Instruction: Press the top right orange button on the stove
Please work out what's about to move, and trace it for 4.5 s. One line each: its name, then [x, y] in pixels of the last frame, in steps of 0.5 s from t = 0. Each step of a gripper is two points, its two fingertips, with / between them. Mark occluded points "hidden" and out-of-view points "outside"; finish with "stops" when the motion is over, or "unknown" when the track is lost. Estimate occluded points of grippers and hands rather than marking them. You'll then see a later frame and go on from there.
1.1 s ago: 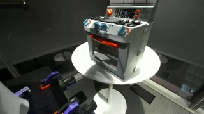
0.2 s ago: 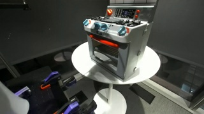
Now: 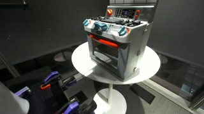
black robot gripper: outside outside outside [135, 7]/[148, 5] [136, 10]/[148, 8] [136, 11]/[149, 10] [137, 11]/[149, 10] [134, 11]/[147, 10] [127, 8]/[139, 7] [117, 9]/[130, 9]

